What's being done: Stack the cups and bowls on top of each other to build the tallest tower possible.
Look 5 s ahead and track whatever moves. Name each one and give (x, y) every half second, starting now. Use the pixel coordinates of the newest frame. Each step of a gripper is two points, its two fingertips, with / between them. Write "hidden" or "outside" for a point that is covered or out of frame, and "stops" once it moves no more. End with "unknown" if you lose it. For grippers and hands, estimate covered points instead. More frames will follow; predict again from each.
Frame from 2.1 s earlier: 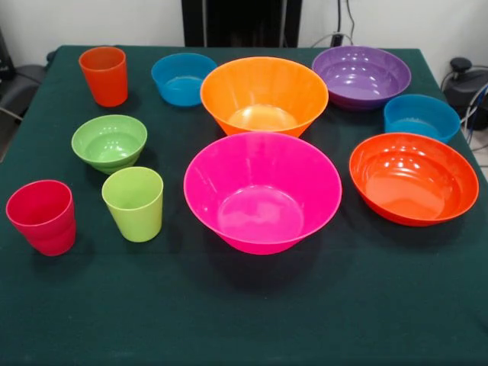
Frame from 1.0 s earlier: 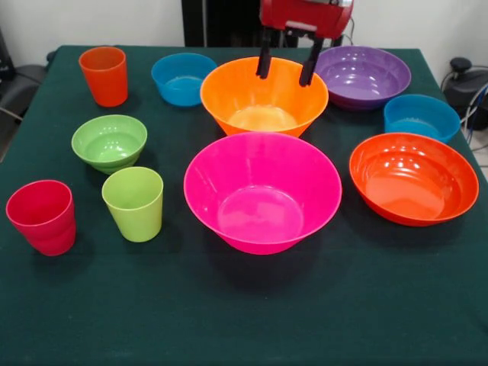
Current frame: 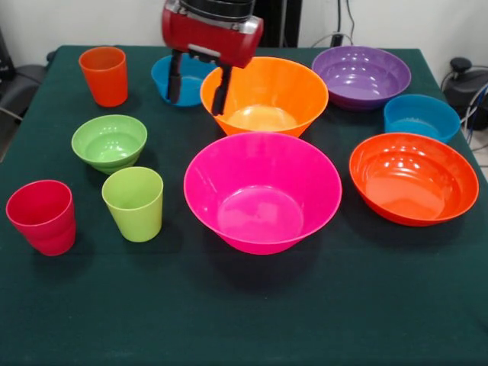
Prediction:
gripper: (214, 113)/(182, 103) (202, 120)/(171, 110) (217, 131)/(186, 122) (224, 139)/(193, 131) (228, 151)/(198, 142) (231, 153)/(201, 145) (232, 158)/(203, 150) (230, 162)/(201, 153) (225, 169)/(197, 161) (216, 172)/(189, 164) (209, 169)/(182, 160)

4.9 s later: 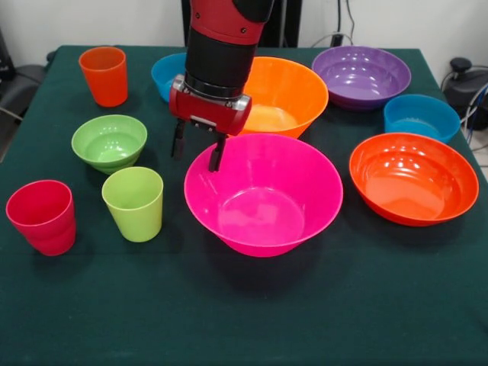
large pink bowl: (263, 194) (263, 194) (253, 188) (244, 187) (242, 187) (244, 185) (247, 186) (258, 183) (271, 180) (279, 179) (282, 173)
gripper: (210, 169)/(183, 160) (206, 171)/(179, 162) (196, 172)/(169, 163) (193, 170)/(167, 160) (190, 169)/(173, 163) (182, 169)/(178, 167) (184, 168)/(180, 167) (199, 150)/(197, 150) (220, 134)/(220, 134) (230, 129)/(230, 129) (248, 118)/(248, 118)

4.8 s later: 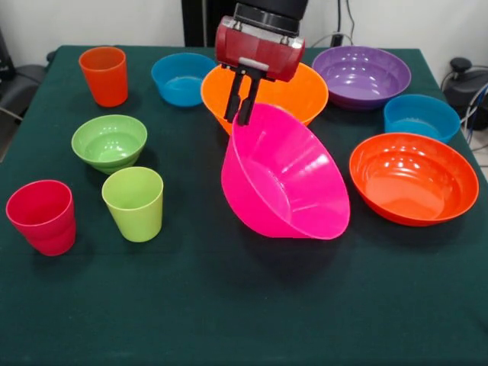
large pink bowl: (283, 177) (279, 163) (269, 134) (251, 99) (209, 67) (157, 37) (75, 5) (15, 2) (2, 9) (2, 19) (2, 31)
gripper: (239, 123)/(239, 123) (248, 113)/(248, 113) (237, 82)/(237, 82) (224, 35)/(224, 35) outside outside outside outside outside outside outside

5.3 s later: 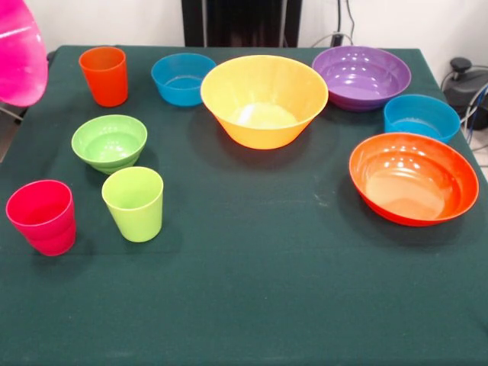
large pink bowl: (2, 40) (2, 45) (2, 40) (2, 31) (2, 34) (2, 42) (2, 47) (2, 51) (1, 62) (1, 73) (2, 81)

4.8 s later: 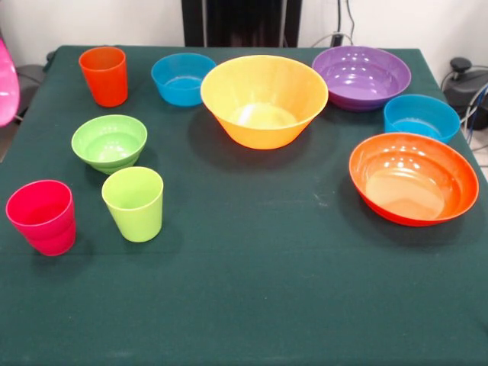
large pink bowl: (2, 76) (2, 87) (2, 87) (3, 77) (2, 55) (29, 43) (38, 45) (42, 48) (30, 47) (6, 45) (2, 50)
orange cup: (104, 75) (104, 75) (104, 75) (104, 75) (104, 75) (121, 76) (134, 93) (139, 114) stops

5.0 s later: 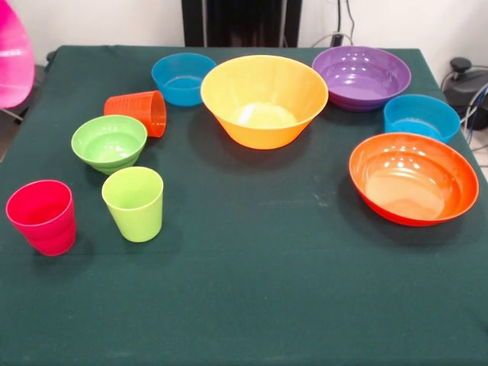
large pink bowl: (2, 50) (1, 65) (2, 80) (2, 89) (3, 91) (5, 82) (7, 79) (9, 82) (9, 93) (8, 92) (9, 86)
gripper: outside outside outside outside outside outside outside (17, 41)/(17, 41) (35, 53)/(35, 53) (32, 52)/(32, 52) (35, 48)/(35, 48)

